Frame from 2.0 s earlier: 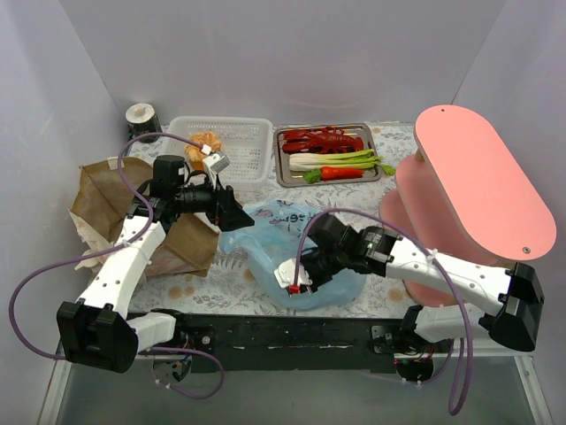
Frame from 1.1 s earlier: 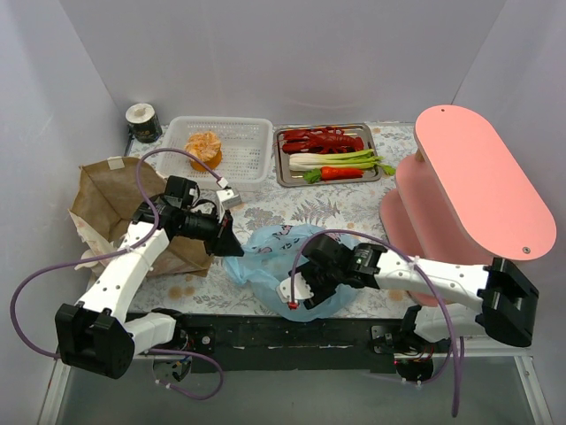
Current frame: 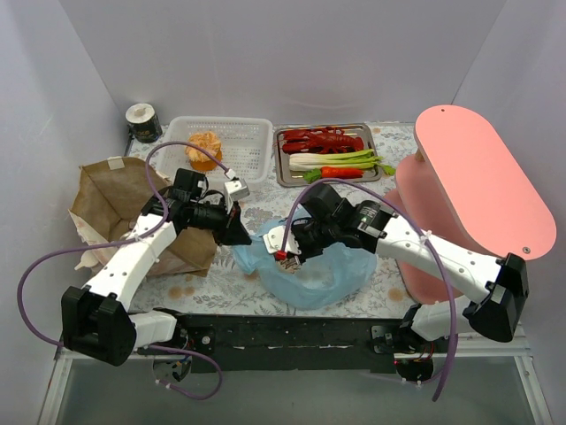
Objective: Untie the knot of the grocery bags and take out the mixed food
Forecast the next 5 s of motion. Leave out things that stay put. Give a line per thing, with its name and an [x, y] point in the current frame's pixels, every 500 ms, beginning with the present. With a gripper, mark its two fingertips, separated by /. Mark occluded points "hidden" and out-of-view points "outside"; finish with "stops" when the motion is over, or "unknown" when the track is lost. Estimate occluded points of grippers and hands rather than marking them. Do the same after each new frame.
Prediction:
small drizzled donut: [288, 262] [278, 229] [270, 174] [264, 150] [245, 134] [244, 139] [252, 146] [251, 150] stops
robot's left gripper: [252, 241]/[252, 242] [248, 199]/[258, 218] [258, 177]/[271, 188] [261, 163]/[262, 163] [245, 145]/[247, 145] [245, 150]/[247, 150] [252, 164]/[254, 163] [244, 166]/[256, 164] [232, 162]/[252, 160] [209, 117]/[238, 125] [130, 172]/[170, 184]
robot's right gripper: [286, 253]/[286, 253] [278, 217]/[278, 217] [272, 164]/[272, 164] [280, 163]/[295, 133] [305, 158]/[324, 137] [295, 155]/[312, 136] [297, 157]/[312, 140] [297, 159]/[312, 143] [302, 171]/[316, 154] [314, 187]/[326, 165] [311, 194]/[319, 173]

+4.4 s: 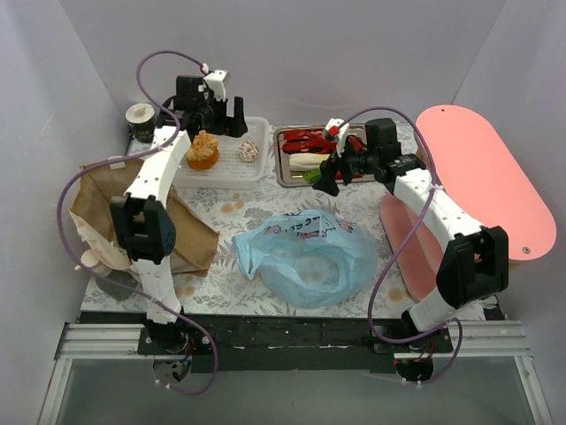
light blue plastic bag: [309, 257] [309, 257] [309, 257] [308, 261] [285, 285] [285, 296] [287, 301] [289, 301] [289, 301] [292, 299] [294, 297]
brown burlap tote bag: [140, 221] [140, 221] [140, 221] [141, 222] [187, 211] [219, 201] [239, 196] stops
red snack packet: hidden hidden [150, 245] [152, 245] [197, 232] [230, 224] [254, 220] [261, 219] [261, 220] [256, 217] [252, 214]
robot's left gripper: [221, 125]/[247, 129] [149, 159]/[185, 171] [143, 216]/[180, 227] [198, 213]/[199, 214] [246, 181]/[247, 182] [286, 178]/[287, 179] [267, 140]/[289, 160] [238, 207]/[251, 237] [241, 233]/[248, 251] [235, 250]/[238, 259] [233, 233]/[239, 248]
robot's right gripper: [313, 185]/[325, 163] [310, 191]/[319, 168] [313, 200]/[321, 179] [343, 229]/[352, 204] [307, 275]/[302, 248] [301, 287]/[291, 261] [302, 268]/[289, 240] [302, 219]/[296, 182] [286, 220]/[275, 188] [275, 205]/[274, 202] [276, 199]/[276, 197]

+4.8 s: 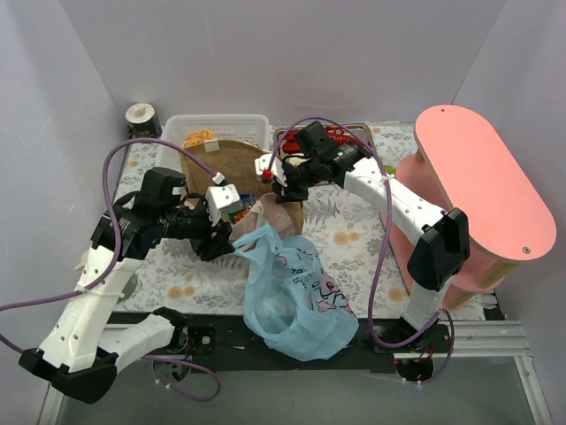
light blue plastic bag: [294, 297] [294, 297] [294, 297] [238, 271] [181, 244] [165, 228] [160, 224] stops
brown burlap tote bag: [242, 195] [242, 195] [242, 195] [262, 195] [282, 195] [295, 206] [302, 207] [304, 214] [306, 239] [306, 251] [302, 237]
red snack packet: [252, 214] hidden hidden hidden [297, 215] [312, 230] [321, 235] [323, 240] [325, 254] [324, 261] [320, 255]
robot's left gripper: [229, 231]/[236, 248] [245, 228]/[251, 241] [241, 245]/[242, 246] [181, 250]/[182, 251] [112, 176]/[114, 176] [96, 149]/[111, 153] [220, 107]/[243, 138] [272, 140]/[286, 163] [270, 185]/[271, 186] [263, 209]/[264, 210] [264, 206]/[265, 207]
robot's right gripper: [276, 201]/[276, 198] [276, 199]/[276, 197] [277, 198]/[277, 196] [312, 187]/[312, 185] [338, 205]/[338, 202] [349, 236]/[348, 234] [351, 236]/[348, 210] [320, 229]/[320, 208] [318, 272]/[315, 258] [301, 254]/[298, 238] [295, 254]/[289, 230]

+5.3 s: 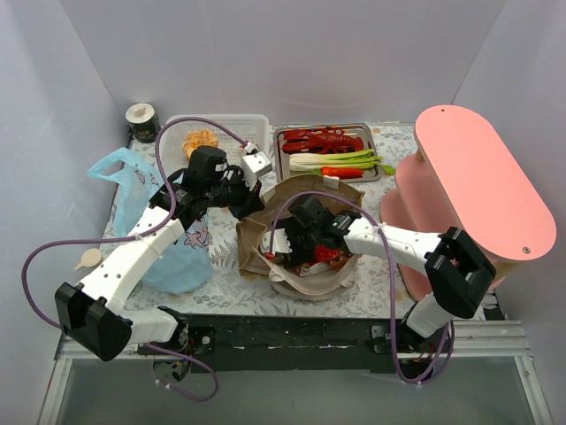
brown burlap tote bag: [302, 236] [301, 233] [299, 232] [289, 234] [275, 226] [262, 216] [256, 212] [256, 212] [258, 210] [256, 209] [252, 208]
red snack packet: [322, 257] [319, 252] [320, 252] [310, 246] [289, 220] [302, 175] [310, 158] [308, 169] [326, 125] [327, 209] [332, 269]
robot's left gripper: [265, 206]/[265, 207] [264, 203]/[265, 204] [263, 201]/[263, 202] [244, 204]/[245, 206] [212, 192]/[213, 193] [182, 138]/[209, 161] [252, 141]/[266, 179] [285, 159]/[286, 162] [304, 97]/[307, 102] [330, 198]/[330, 203] [342, 237]/[341, 242]
robot's right gripper: [293, 255]/[286, 231] [299, 246]/[295, 222] [324, 263]/[319, 240] [320, 245]/[320, 245] [297, 205]/[297, 205] [303, 151]/[303, 151] [316, 141]/[316, 141] [319, 150]/[319, 150] [389, 118]/[428, 88] [417, 80]/[465, 52] [421, 96]/[470, 70]

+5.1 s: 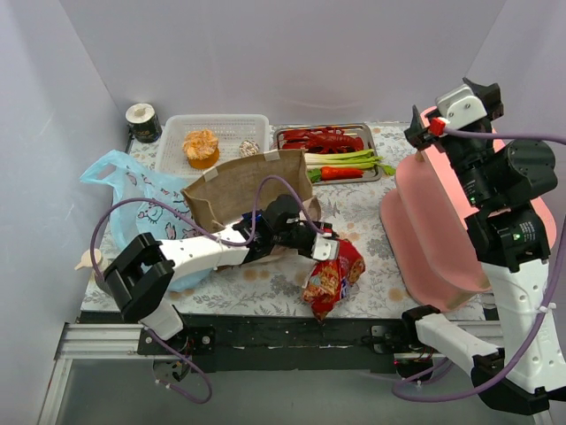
red snack packet: [333, 275] [316, 259] [316, 260] [316, 260] [315, 263] [315, 265] [315, 265] [315, 265] [330, 254] [363, 239] [382, 235]
robot's left gripper: [338, 236]/[335, 249] [322, 175]/[327, 208] [372, 204]/[375, 232] [327, 191]/[327, 224] [311, 230]/[310, 256] [305, 242]/[305, 255] [309, 243]/[310, 251] [309, 246]/[310, 267] [323, 257]/[323, 258] [364, 227]/[365, 228] [393, 216]/[393, 217]
robot's right gripper: [416, 104]/[463, 78] [401, 87]/[443, 59] [420, 99]/[469, 71] [440, 97]/[494, 73] [436, 101]/[484, 81] [429, 107]/[475, 86] [428, 106]/[472, 86] [422, 111]/[464, 91] [418, 112]/[458, 93] [428, 102]/[472, 82] [430, 102]/[475, 81]

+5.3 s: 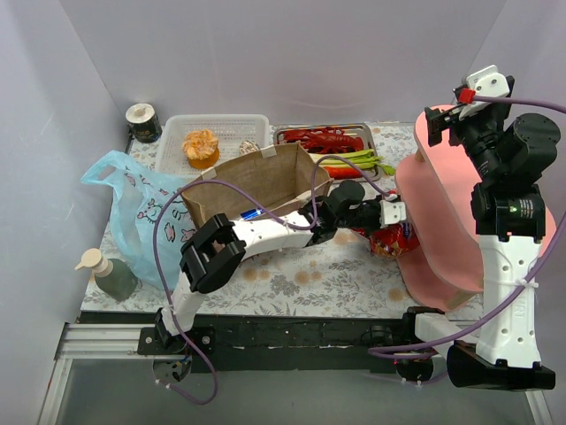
red snack packet: [388, 236] [381, 249] [379, 252] [381, 250] [382, 248] [385, 243] [398, 241] [412, 244] stops
robot's left gripper: [400, 221]/[400, 222] [401, 222]/[401, 244] [338, 196]/[350, 217] [329, 234]/[341, 250] [350, 253]/[355, 259] [359, 244]/[360, 245] [392, 231]/[393, 232] [403, 239]/[403, 240] [419, 244]/[423, 255] [382, 250]/[390, 281] [332, 137]/[352, 170]
robot's right gripper: [428, 106]/[471, 87] [426, 108]/[468, 90] [422, 114]/[463, 95] [428, 114]/[470, 96] [422, 118]/[461, 101] [422, 120]/[460, 103] [422, 120]/[461, 103] [422, 124]/[460, 107] [420, 124]/[458, 106] [419, 122]/[458, 102] [400, 117]/[427, 102]

